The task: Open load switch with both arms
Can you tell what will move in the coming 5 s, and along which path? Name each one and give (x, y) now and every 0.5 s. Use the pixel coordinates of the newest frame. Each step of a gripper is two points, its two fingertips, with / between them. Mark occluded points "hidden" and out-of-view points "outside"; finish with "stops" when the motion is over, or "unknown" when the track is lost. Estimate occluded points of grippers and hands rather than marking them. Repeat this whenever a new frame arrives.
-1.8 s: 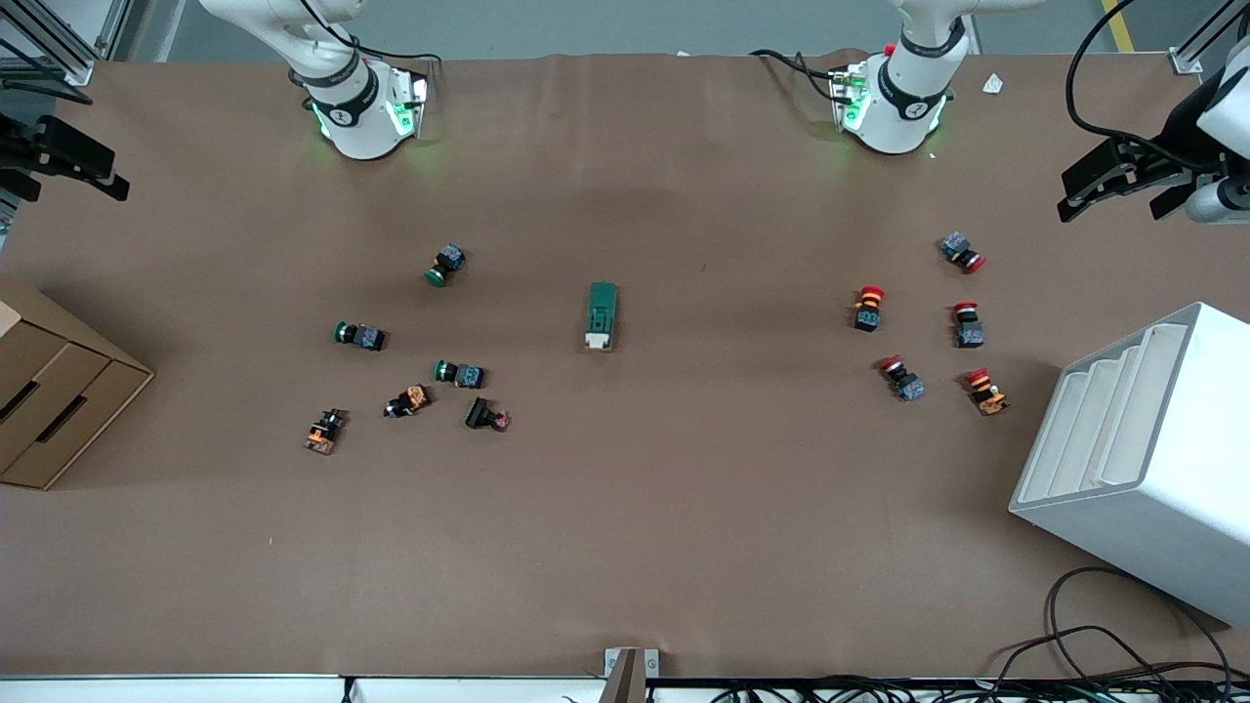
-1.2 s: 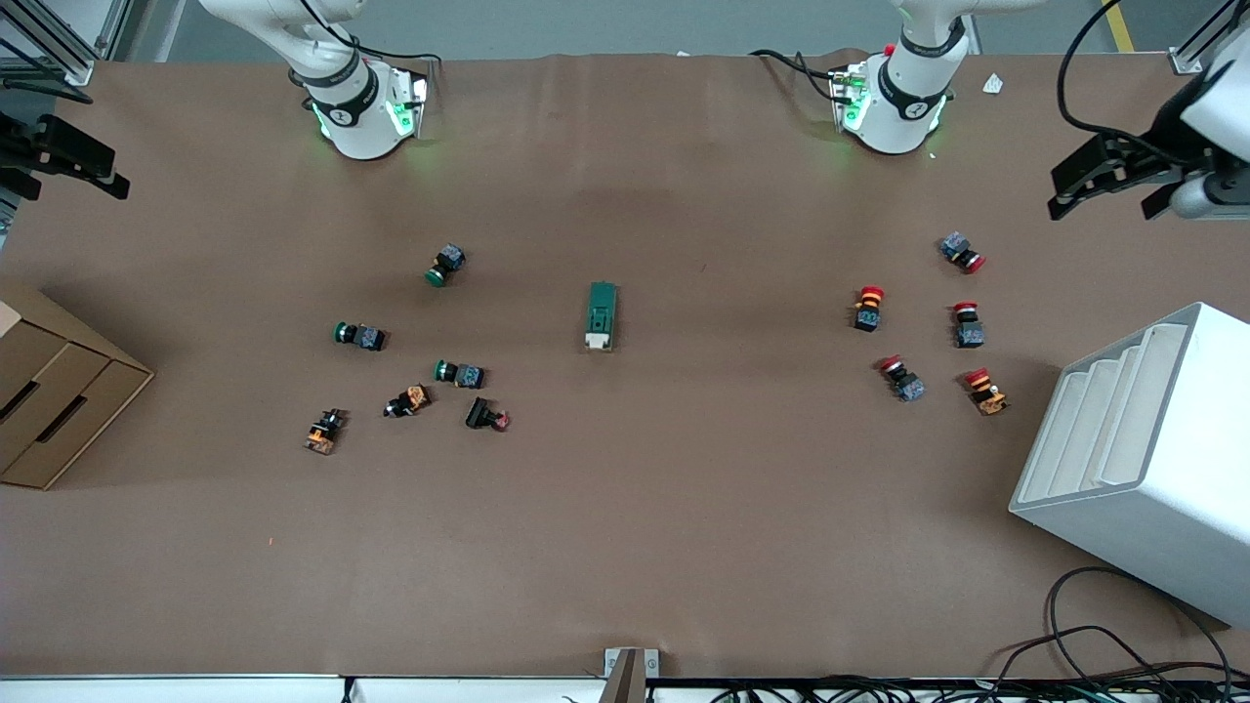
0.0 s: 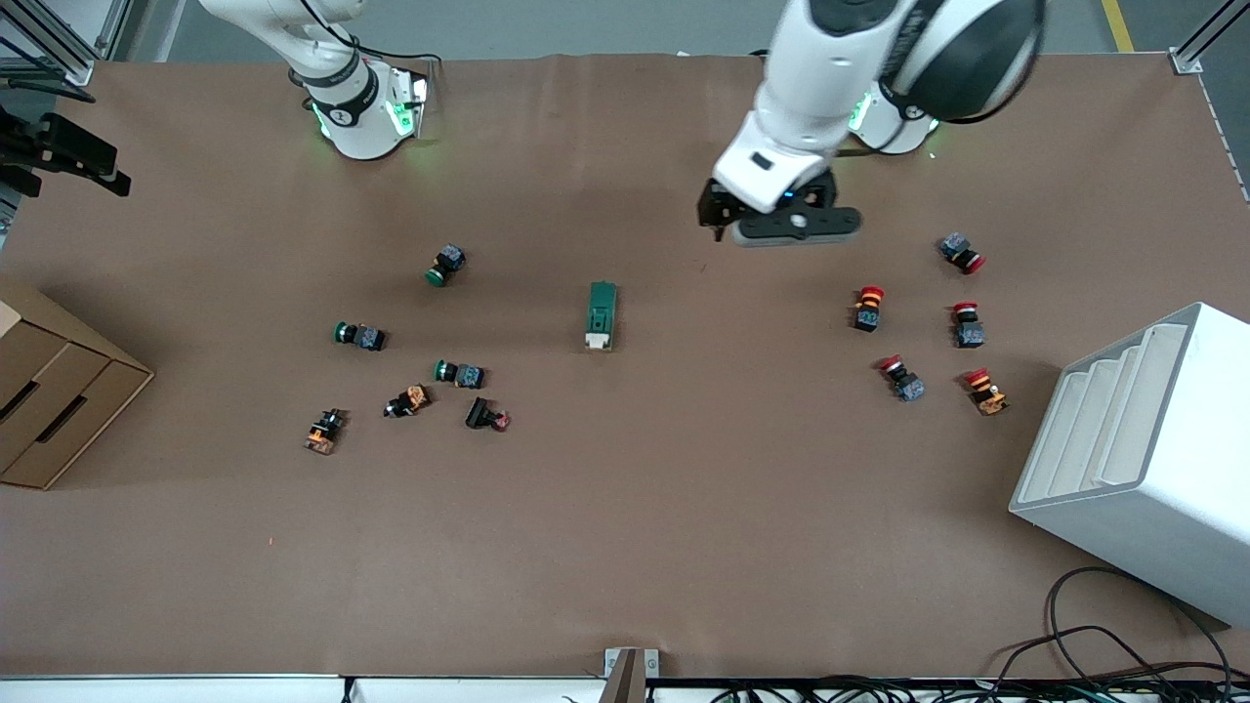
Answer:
robot's left gripper: (718, 235)/(786, 232) (644, 237)/(702, 223) (607, 242)/(658, 229) (591, 251)/(638, 240) (582, 258)/(627, 251) (586, 260)/(631, 257) (586, 279)/(632, 278) stops
robot's right gripper: (42, 189)/(125, 188) (41, 189)/(125, 188) (38, 189)/(122, 188) (36, 189)/(121, 188) (41, 199)/(125, 198) (94, 261)/(168, 261) (120, 283)/(189, 290) (270, 280)/(330, 311) (463, 289)/(501, 337) (536, 316)/(555, 366) (568, 316)/(582, 366)

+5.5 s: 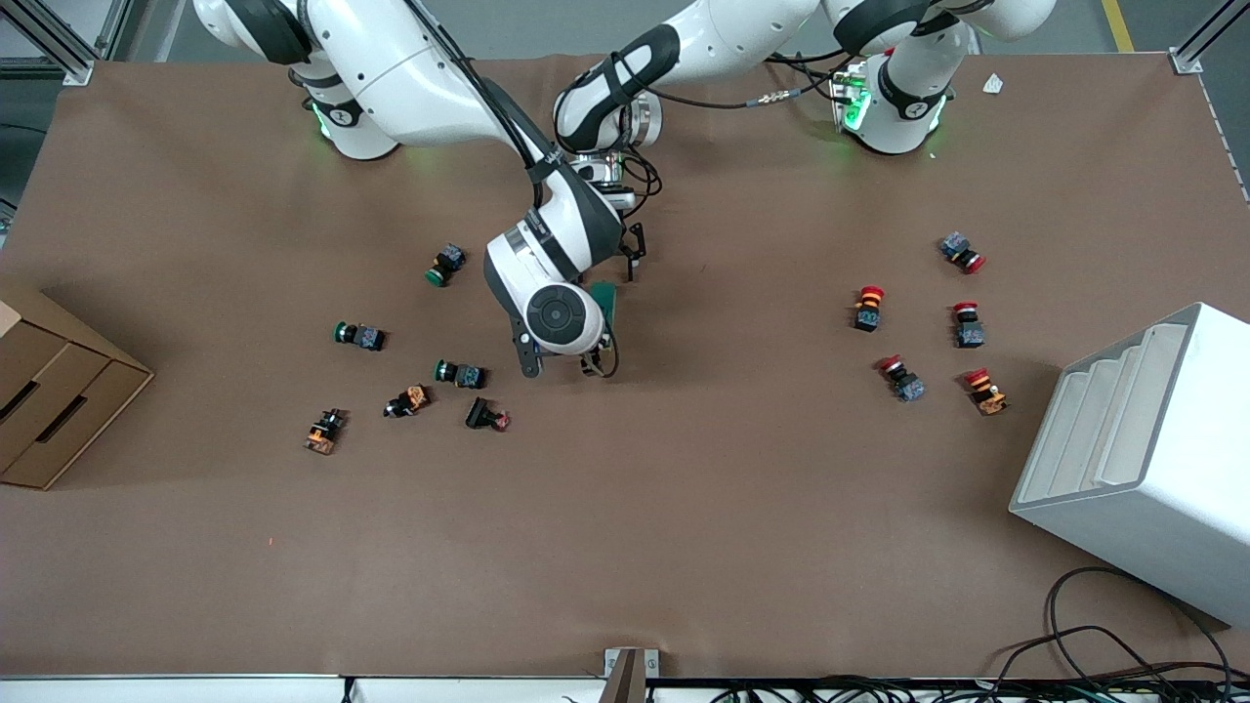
robot's left gripper: (583, 283)/(629, 281) (583, 281)/(630, 278) (583, 280)/(630, 278) (583, 280)/(630, 278) (583, 280)/(630, 278) (583, 280)/(630, 278) (583, 280)/(630, 278) (583, 280)/(630, 278) (579, 281)/(625, 275) (570, 272)/(621, 258) (627, 293)/(687, 266)
robot's right gripper: (582, 305)/(594, 353) (585, 294)/(597, 343) (585, 271)/(599, 320) (587, 254)/(602, 303) (588, 240)/(604, 288) (590, 238)/(606, 285) (589, 239)/(605, 286) (560, 262)/(583, 310) (383, 317)/(432, 358) (238, 346)/(300, 367) (174, 350)/(243, 359)

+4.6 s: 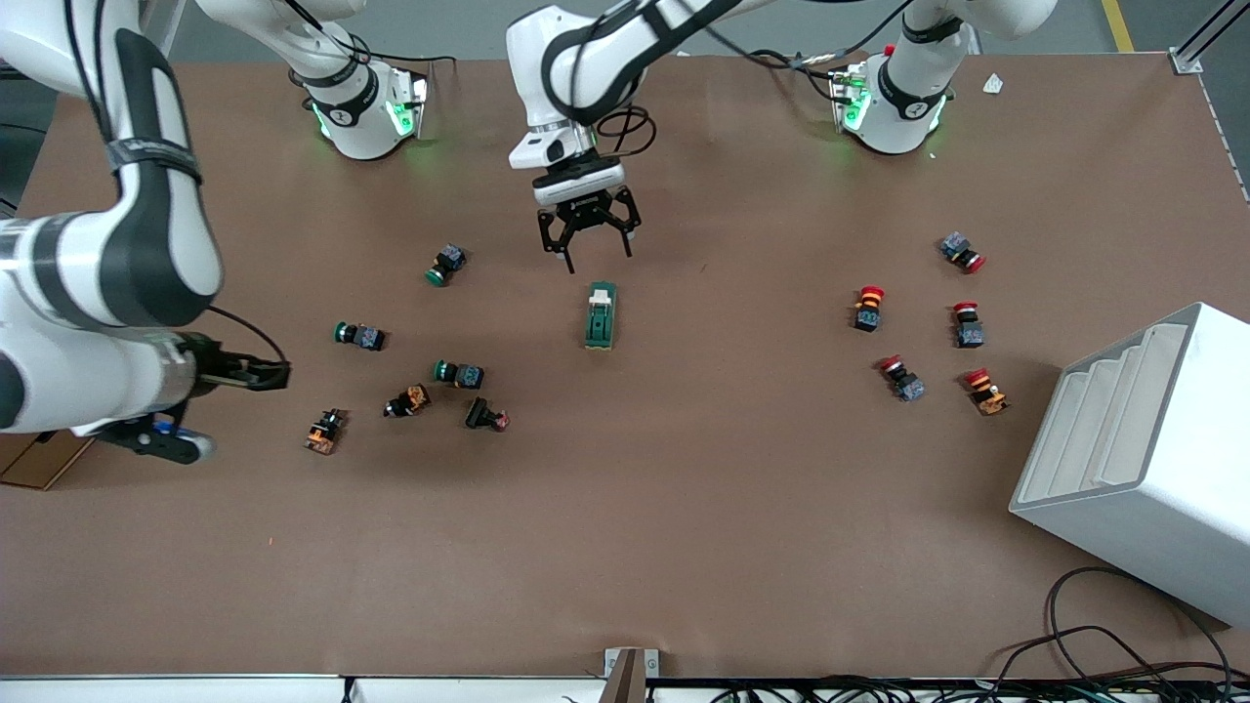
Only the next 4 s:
robot's left gripper: (573, 272)/(625, 257) (643, 298)/(702, 269) (783, 324)/(850, 288) (906, 326)/(987, 302) (1036, 268)/(1122, 257) (1062, 237)/(1152, 236) (1044, 227)/(1131, 227) stops
robot's right gripper: (225, 348)/(288, 367) (172, 350)/(241, 359) (131, 358)/(204, 361) (124, 357)/(199, 359) (124, 343)/(200, 344) (106, 326)/(183, 328) (94, 279)/(173, 281) (74, 223)/(156, 225) (53, 197)/(137, 200)

